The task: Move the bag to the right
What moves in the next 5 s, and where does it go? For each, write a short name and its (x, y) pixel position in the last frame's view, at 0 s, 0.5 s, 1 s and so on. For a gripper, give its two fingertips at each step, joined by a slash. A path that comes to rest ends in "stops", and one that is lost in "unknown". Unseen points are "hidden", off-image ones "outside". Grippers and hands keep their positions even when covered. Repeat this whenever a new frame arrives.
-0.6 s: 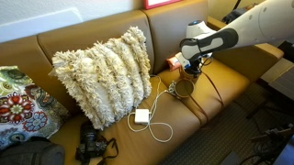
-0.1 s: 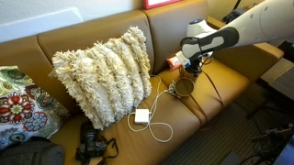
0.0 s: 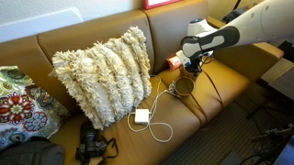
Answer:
round brown bag with lid and strap: (189, 80) (191, 65) (194, 52) (209, 51) (217, 58) (219, 65) (218, 68) (216, 70) (215, 72) stops
gripper: (196, 75)/(195, 74) (193, 58)/(192, 56) (201, 49)/(200, 48) (216, 50)/(216, 48) (224, 56)/(224, 55) (226, 65)/(225, 64) (226, 68)/(226, 67) (225, 71)/(224, 69) stops

